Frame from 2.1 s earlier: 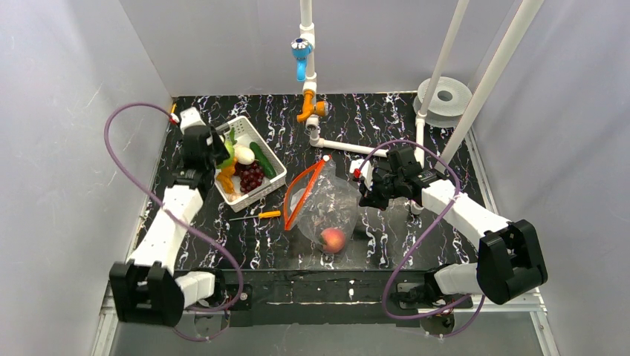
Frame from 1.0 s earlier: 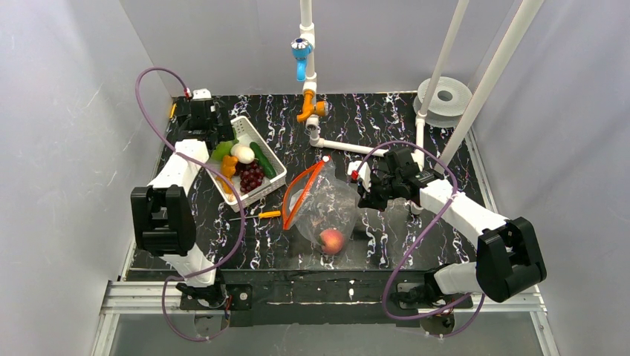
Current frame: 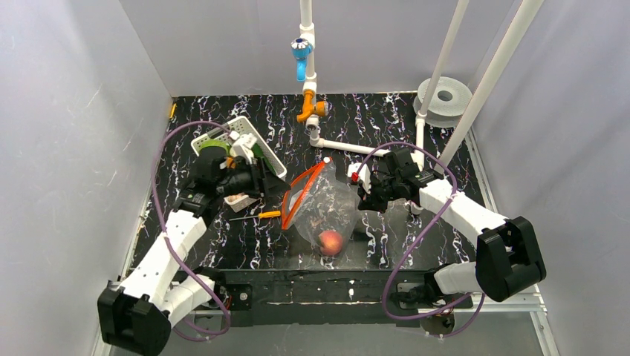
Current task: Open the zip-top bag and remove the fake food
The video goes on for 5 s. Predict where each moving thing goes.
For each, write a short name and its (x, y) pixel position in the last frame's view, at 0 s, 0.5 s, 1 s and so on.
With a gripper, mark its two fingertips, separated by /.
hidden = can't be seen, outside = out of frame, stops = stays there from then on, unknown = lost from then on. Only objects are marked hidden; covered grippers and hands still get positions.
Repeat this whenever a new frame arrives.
clear zip-top bag with orange zipper: (321, 208) (321, 208) (324, 216) (326, 225) (329, 229) (327, 240) (328, 232) (330, 225) stops
fake peach: (331, 243) (331, 243) (335, 248) (339, 254) (336, 260) (333, 265) (342, 252) (345, 248) (351, 245) stops
robot's left gripper: (281, 185)/(289, 185) (301, 206)/(304, 207) (318, 230)/(325, 234) (322, 234)/(334, 239) (318, 234)/(331, 237) (319, 231)/(331, 234) (322, 234)/(334, 237) (326, 231)/(340, 232) (332, 229)/(341, 229) (337, 235)/(346, 235) (335, 241)/(351, 241)
robot's right gripper: (358, 207)/(358, 207) (358, 208)/(358, 208) (356, 211)/(356, 211) (355, 218)/(356, 209) (363, 243)/(356, 215) (355, 260)/(349, 250) (352, 222)/(352, 222) (357, 214)/(364, 186) (364, 243)/(363, 240) stops

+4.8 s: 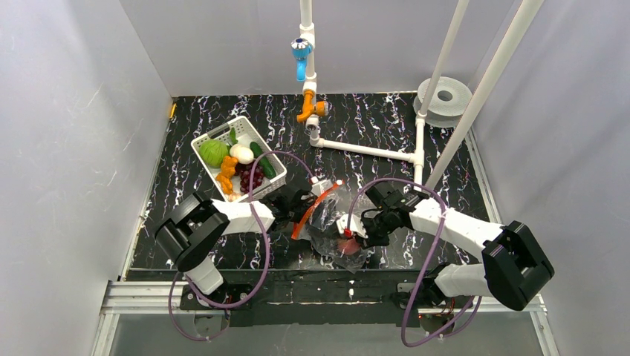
clear zip-top bag with orange zipper: (333, 225) (333, 227) (329, 225) (316, 215) (306, 205) (308, 205) (309, 207) (311, 208) (311, 208) (311, 209) (312, 213)
fake peach: (348, 243) (347, 242) (341, 236) (327, 221) (317, 207) (317, 203) (305, 203) (281, 200) (265, 194) (249, 185) (236, 178)
robot's left gripper: (337, 238)/(347, 237) (337, 242)/(352, 242) (337, 237)/(349, 237) (315, 222)/(327, 221) (308, 221)/(320, 217) (315, 210)/(324, 201) (314, 209)/(321, 198) (295, 212)/(302, 200) (272, 210)/(283, 198) (254, 200)/(269, 190) (237, 186)/(254, 177)
robot's right gripper: (362, 247)/(362, 247) (358, 243)/(358, 243) (358, 243)/(357, 241) (360, 242)/(359, 238) (354, 253)/(348, 226) (345, 243)/(343, 216) (344, 223)/(344, 223) (351, 217)/(351, 217) (355, 215)/(355, 215) (356, 214)/(356, 214) (358, 216)/(359, 211)

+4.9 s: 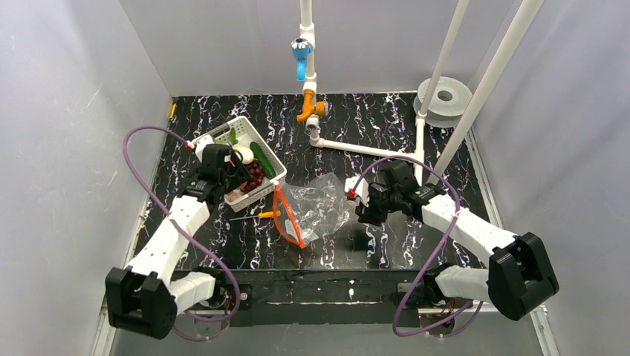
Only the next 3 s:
clear zip-top bag with orange zipper: (311, 210) (314, 225) stops
robot's left gripper: (228, 183)/(244, 172) (225, 185)/(242, 175) (218, 182)/(244, 167) (229, 172)/(255, 167) (224, 179)/(251, 176) (216, 180)/(245, 177) (196, 182)/(230, 179)
robot's right gripper: (359, 220)/(360, 209) (361, 223)/(364, 198) (367, 232)/(367, 204) (390, 208)/(401, 174) (398, 209)/(415, 177) (401, 199)/(421, 172) (403, 196)/(423, 169)

